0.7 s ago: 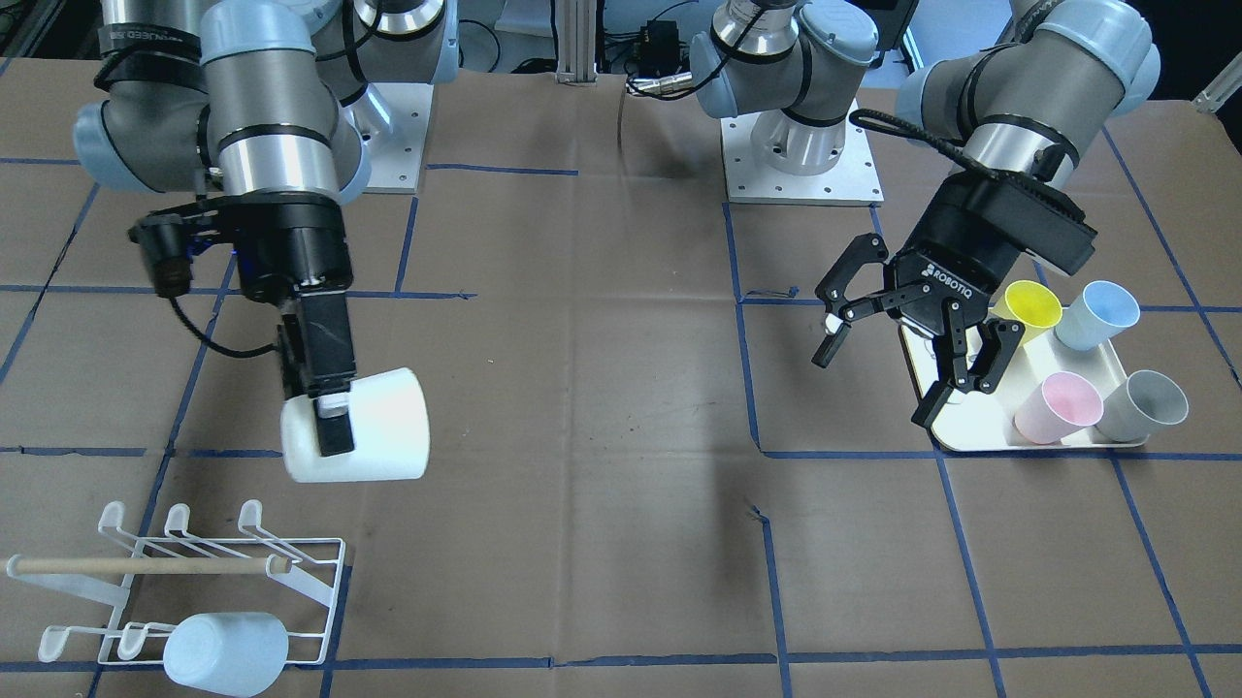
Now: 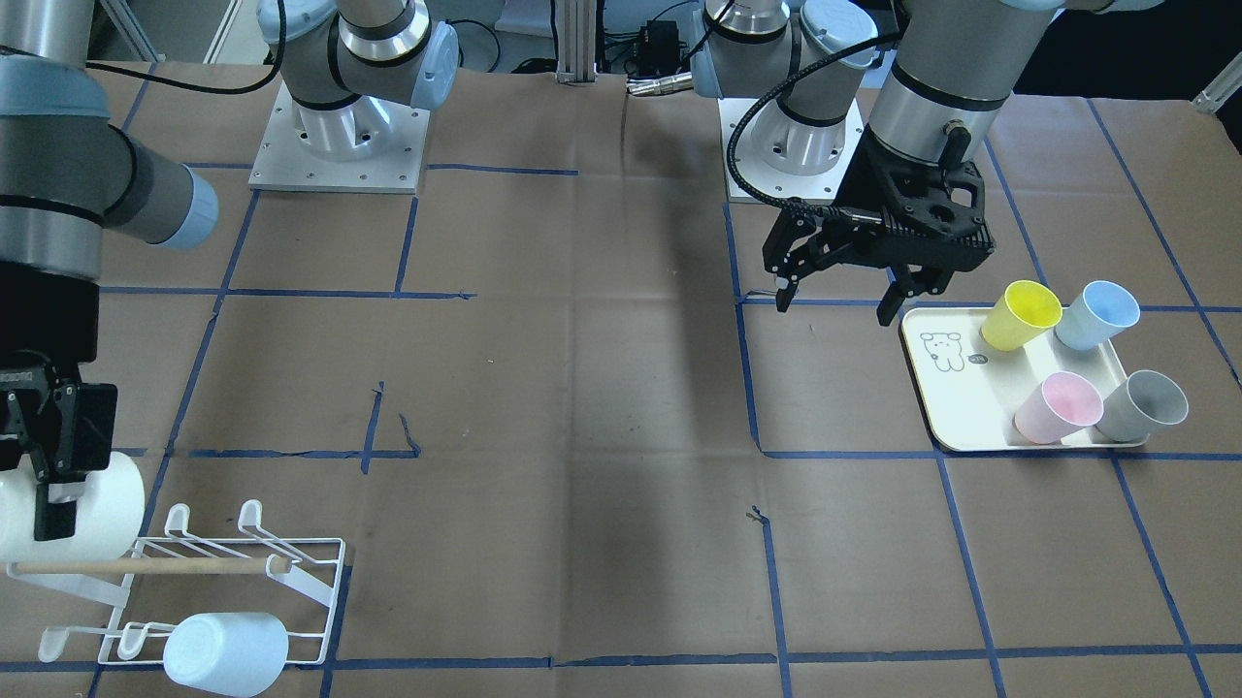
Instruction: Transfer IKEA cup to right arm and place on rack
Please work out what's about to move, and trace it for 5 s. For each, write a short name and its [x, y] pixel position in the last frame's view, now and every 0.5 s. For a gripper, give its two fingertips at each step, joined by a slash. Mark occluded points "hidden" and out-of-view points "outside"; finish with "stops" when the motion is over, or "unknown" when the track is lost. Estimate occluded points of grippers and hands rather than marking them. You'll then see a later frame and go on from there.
white cup: [68, 508] [53, 556] [37, 604] [24, 647] [35, 646] [71, 647] [89, 648] stops
robot's left gripper: [877, 325]/[785, 312] [883, 239]/[795, 232] [904, 238]/[816, 233] [913, 239]/[825, 236] [913, 249]/[824, 248] [911, 266]/[820, 263] [902, 266]/[811, 264] [904, 264]/[813, 261] [906, 264]/[815, 261] [905, 262]/[815, 260] [895, 260]/[806, 258]
robot's right gripper: [53, 538]/outside outside outside [28, 680]/outside [32, 673]/outside [47, 664]/outside [36, 663]/outside [60, 632]/outside [147, 572]/[25, 580] [279, 492]/[170, 492] [355, 360]/[262, 355]

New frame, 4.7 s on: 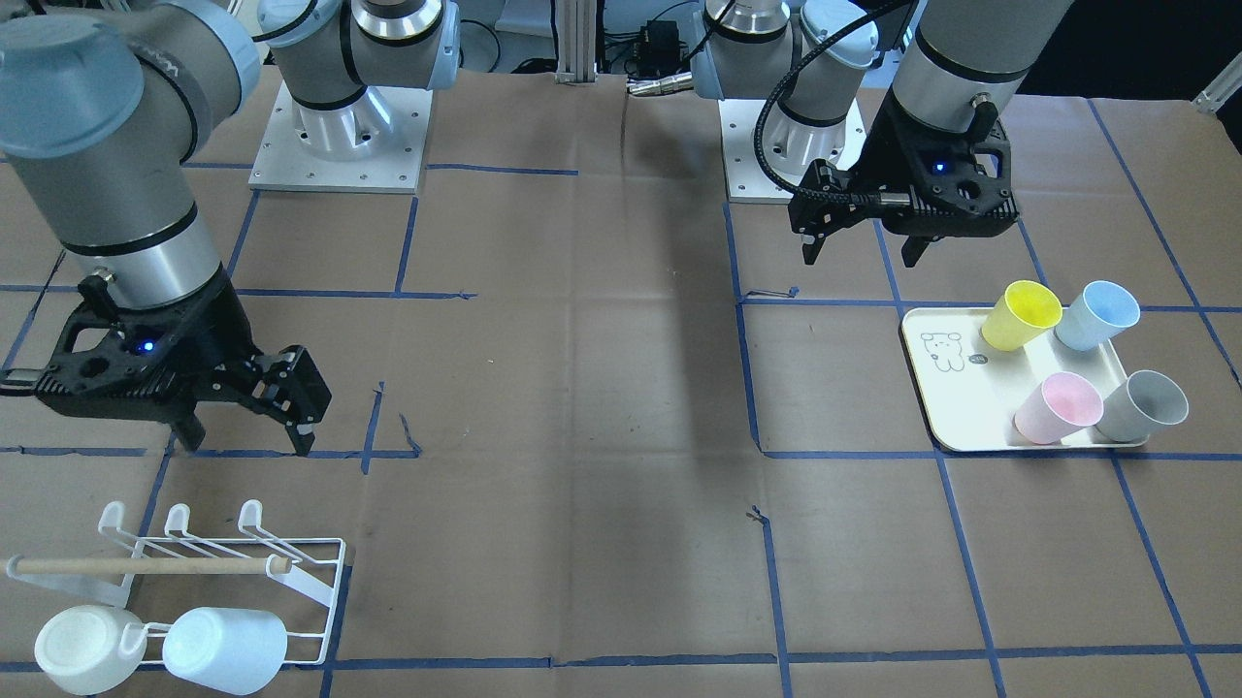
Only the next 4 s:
robot's right gripper: [304, 450]/[203, 447] [372, 323]/[279, 320] [376, 275]/[282, 270] [369, 256]/[274, 250] [372, 238]/[278, 233] stops

